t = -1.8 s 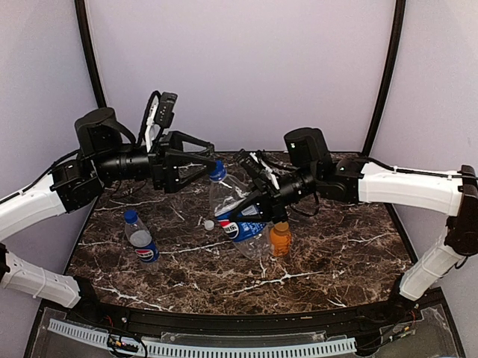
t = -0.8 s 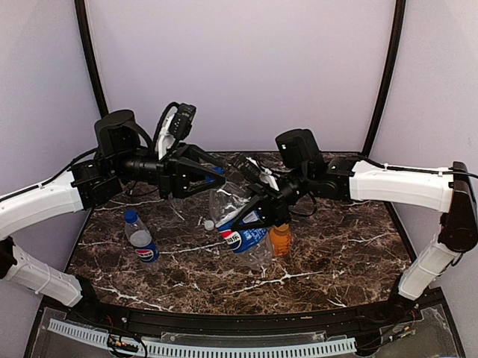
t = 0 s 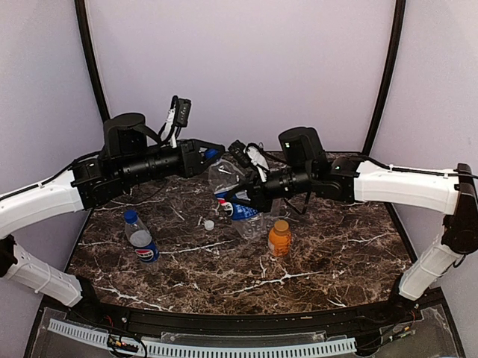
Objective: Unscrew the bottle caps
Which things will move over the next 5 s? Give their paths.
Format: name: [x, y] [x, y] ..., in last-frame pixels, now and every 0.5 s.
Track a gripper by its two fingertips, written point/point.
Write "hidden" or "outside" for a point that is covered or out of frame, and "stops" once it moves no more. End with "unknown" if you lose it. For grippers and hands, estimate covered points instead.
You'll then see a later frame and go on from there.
clear Pepsi bottle with blue label: [235, 198] [234, 200] [236, 214] [238, 218] [236, 216] [238, 199] [257, 169] [285, 146] [293, 152] [295, 155] [293, 159]
blue bottle cap: [211, 154] [212, 154] [212, 168] [214, 171] [213, 168] [210, 153] [209, 151] [224, 184] [219, 197] [211, 203] [209, 206]
robot's left gripper: [215, 148]/[222, 148] [216, 147]/[228, 150] [209, 140]/[214, 152] [224, 159]/[219, 173] [223, 162]/[220, 169] [218, 143]/[221, 147] [206, 132]/[212, 132] [226, 186]/[233, 189] [216, 195]/[224, 197] [207, 197]/[214, 198] [204, 204]/[212, 205]
robot's right gripper: [226, 196]/[228, 193] [225, 199]/[226, 196] [227, 217]/[226, 214] [229, 222]/[227, 219] [228, 221]/[226, 218] [225, 196]/[225, 193] [237, 185]/[239, 183] [279, 138]/[280, 136] [284, 150]/[286, 148] stops

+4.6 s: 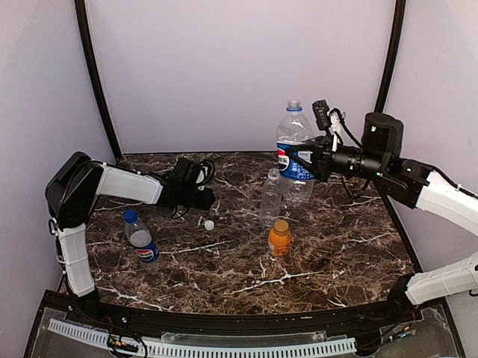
clear Pepsi bottle with blue label: [296, 154] [292, 160] [288, 166] [275, 180] [262, 194] [256, 199] [249, 196] [237, 186] [242, 191] stops
robot's left gripper: [207, 198]/[214, 200] [201, 204]/[215, 206] [201, 176]/[220, 177] [214, 130]/[224, 132] [248, 135]/[252, 147] [252, 152]/[254, 157] [244, 146]/[248, 151] [240, 150]/[247, 155] [244, 154]/[251, 159] [246, 158]/[253, 162] [241, 156]/[257, 164]
robot's right gripper: [287, 150]/[288, 148] [287, 150]/[289, 148] [285, 154]/[287, 152] [267, 180]/[267, 178] [250, 192]/[250, 190] [248, 199]/[248, 196] [256, 204]/[256, 179] [270, 188]/[278, 167] [279, 181]/[290, 161] [279, 184]/[291, 164] [279, 185]/[292, 165]

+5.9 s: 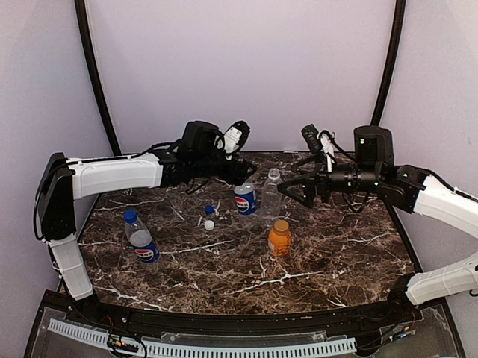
clear Pepsi bottle with blue label: [246, 197] [242, 202] [244, 203] [247, 204] [252, 205] stops
robot's left gripper: [238, 158]/[256, 170] [240, 168]/[255, 182] [242, 168]/[255, 181] [244, 172]/[256, 184] [246, 171]/[257, 182] [247, 171]/[258, 183] [242, 163]/[255, 176] [184, 146]/[204, 155] [123, 197]/[146, 201] [125, 214]/[142, 218] [130, 215]/[140, 217]
robot's right gripper: [279, 188]/[292, 169] [275, 191]/[288, 173] [274, 192]/[288, 174] [274, 194]/[288, 176] [273, 195]/[288, 177] [271, 199]/[287, 183] [271, 198]/[287, 182] [272, 197]/[288, 181] [270, 197]/[285, 183] [268, 199]/[283, 186] [268, 199]/[282, 186]

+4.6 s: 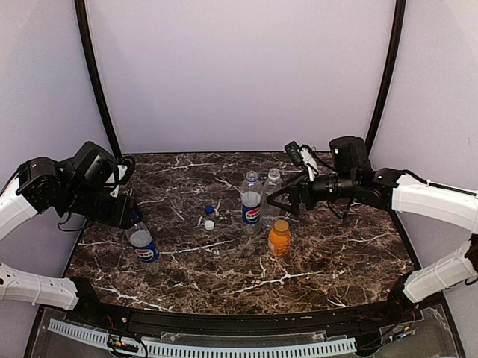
clear Pepsi bottle with blue label: [143, 242] [149, 241] [190, 225] [240, 203] [248, 205] [247, 205] [248, 207] [248, 209] [247, 209] [245, 209] [245, 204]
blue bottle cap: [130, 216] [134, 211] [164, 190] [205, 161] [211, 160] [212, 160] [216, 162] [223, 163] [224, 160] [223, 159] [224, 154]
robot's left gripper: [126, 214]/[141, 218] [131, 214]/[141, 216] [170, 185]/[176, 188] [214, 161]/[217, 163] [220, 160]/[223, 162] [220, 161]/[223, 164] [221, 160]/[225, 163] [215, 155]/[217, 167] [233, 153]/[231, 160] [234, 151]/[232, 155] [234, 144]/[236, 147]
robot's right gripper: [268, 199]/[282, 186] [268, 199]/[282, 186] [251, 210]/[256, 187] [230, 219]/[232, 192] [227, 215]/[230, 195] [227, 215]/[230, 195] [229, 213]/[231, 200] [231, 219]/[230, 207] [230, 218]/[227, 207] [230, 218]/[227, 207] [227, 209]/[228, 199]

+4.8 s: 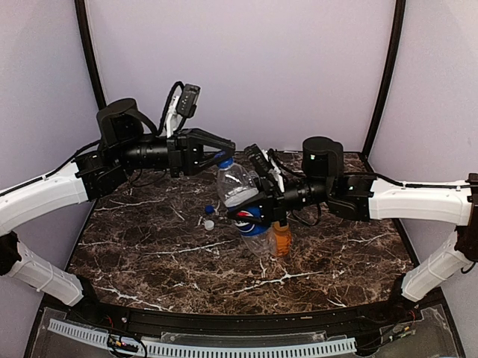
clear Pepsi bottle with blue label: [245, 207] [244, 198] [250, 196] [252, 206] [253, 214] [252, 214] [251, 214] [250, 212] [248, 199] [250, 200] [249, 209]
blue bottle cap: [223, 157] [226, 147] [232, 148] [232, 158] [229, 166] [228, 166] [227, 165] [227, 162] [226, 151] [228, 154] [226, 161]
robot's left gripper: [234, 147]/[234, 151] [232, 137]/[238, 139] [226, 137]/[239, 150] [223, 136]/[225, 154] [241, 154]/[238, 164] [241, 153]/[238, 161] [241, 154]/[238, 162] [237, 148]/[238, 155] [230, 138]/[238, 139] [218, 133]/[234, 142] [231, 146]/[230, 163]
robot's right gripper: [228, 214]/[227, 203] [228, 198]/[232, 190] [234, 197]/[237, 188] [239, 218]/[234, 208] [238, 224]/[233, 215] [238, 224]/[232, 215] [238, 223]/[232, 215] [233, 216]/[230, 207] [232, 197]/[236, 189] [234, 201]/[237, 192] [235, 217]/[230, 208]

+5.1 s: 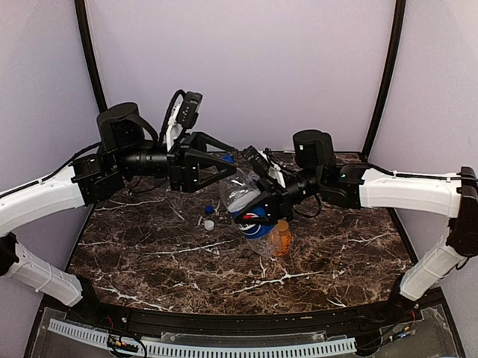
clear Pepsi bottle with blue label: [249, 212] [249, 213] [246, 206] [244, 198] [247, 202] [245, 212] [243, 214] [243, 214] [243, 214] [241, 206] [241, 200]
blue bottle cap: [226, 163] [223, 164] [221, 159] [220, 153] [223, 157] [220, 167] [219, 169] [219, 169] [218, 168] [216, 160] [215, 154]
robot's left gripper: [237, 153]/[234, 168] [240, 156]/[238, 164] [235, 148]/[236, 153] [224, 143]/[231, 144] [210, 132]/[221, 144] [224, 142]/[225, 159] [229, 150]/[228, 162] [232, 151]/[231, 162] [234, 156]/[233, 164] [226, 146]/[229, 151] [218, 144]/[227, 144]
robot's right gripper: [235, 220]/[230, 211] [236, 222]/[230, 213] [232, 214]/[228, 205] [227, 200]/[230, 191] [231, 209]/[231, 201] [230, 222]/[227, 214] [229, 224]/[225, 216] [229, 224]/[226, 217] [230, 224]/[226, 217] [225, 210]/[226, 203] [227, 200]/[231, 194]

